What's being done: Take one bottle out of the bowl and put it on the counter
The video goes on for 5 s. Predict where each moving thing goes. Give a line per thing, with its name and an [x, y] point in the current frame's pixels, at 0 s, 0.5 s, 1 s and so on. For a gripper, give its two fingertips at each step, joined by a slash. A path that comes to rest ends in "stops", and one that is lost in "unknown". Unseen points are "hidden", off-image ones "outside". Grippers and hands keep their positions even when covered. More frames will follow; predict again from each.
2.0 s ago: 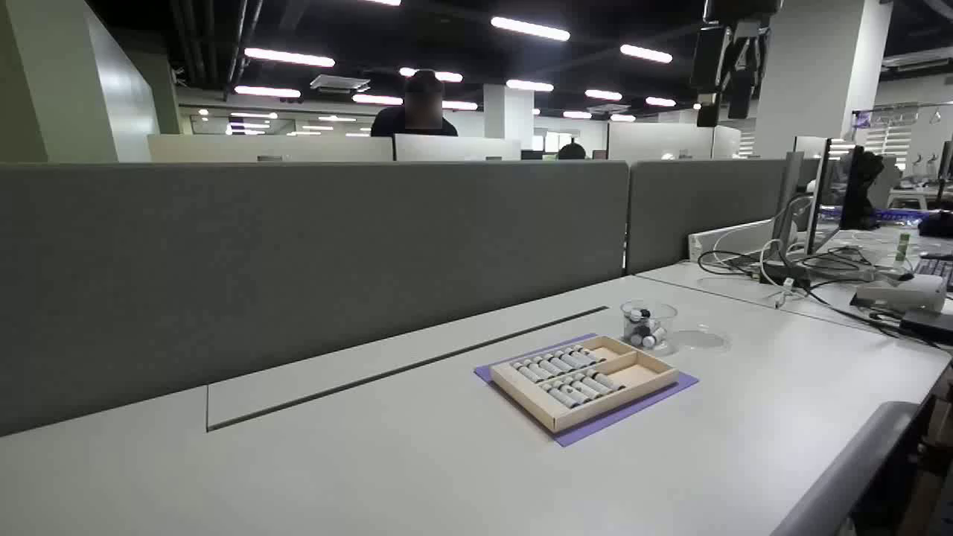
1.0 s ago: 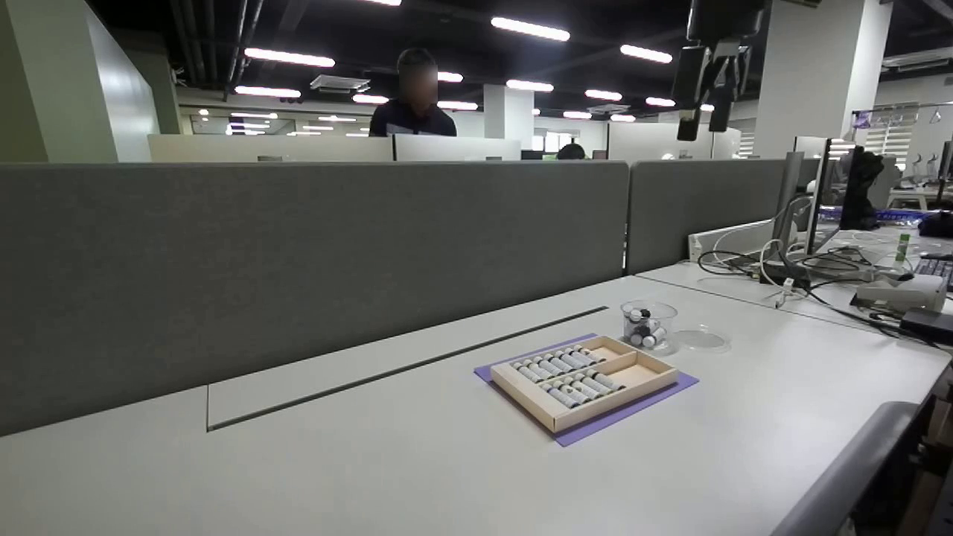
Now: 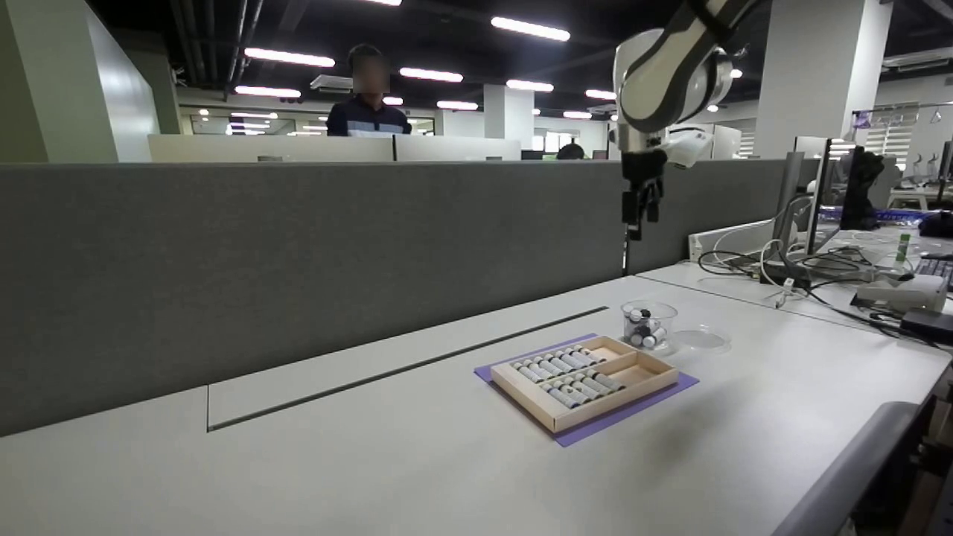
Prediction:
gripper: [652, 222]/[638, 239] [652, 227]/[638, 246] [659, 246]/[647, 266] [657, 268]/[654, 289] [648, 286]/[655, 305] [647, 289]/[659, 307] [641, 293]/[658, 313] [637, 290]/[656, 312] [641, 283]/[660, 307] [643, 289]/[661, 314] [640, 294]/[654, 318]

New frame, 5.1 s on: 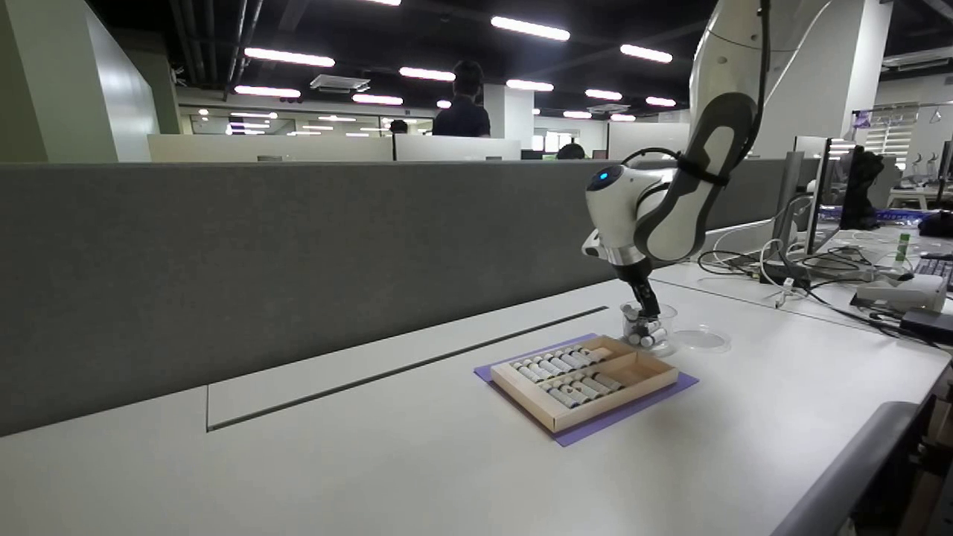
small white paint bottle: [643, 319] [641, 319] [636, 317] [625, 275] [641, 243] [702, 254] [733, 272] [768, 294] [799, 312] [790, 335] [784, 336]
gripper: [640, 296]/[654, 318] [644, 307]/[648, 315] [640, 309]/[642, 314] [630, 275]/[631, 280] [643, 232]/[643, 237] [710, 243]/[710, 248] [733, 261]/[734, 265] [768, 283]/[767, 287] [805, 300]/[800, 304] [794, 326]/[788, 328] [782, 327]/[777, 329]

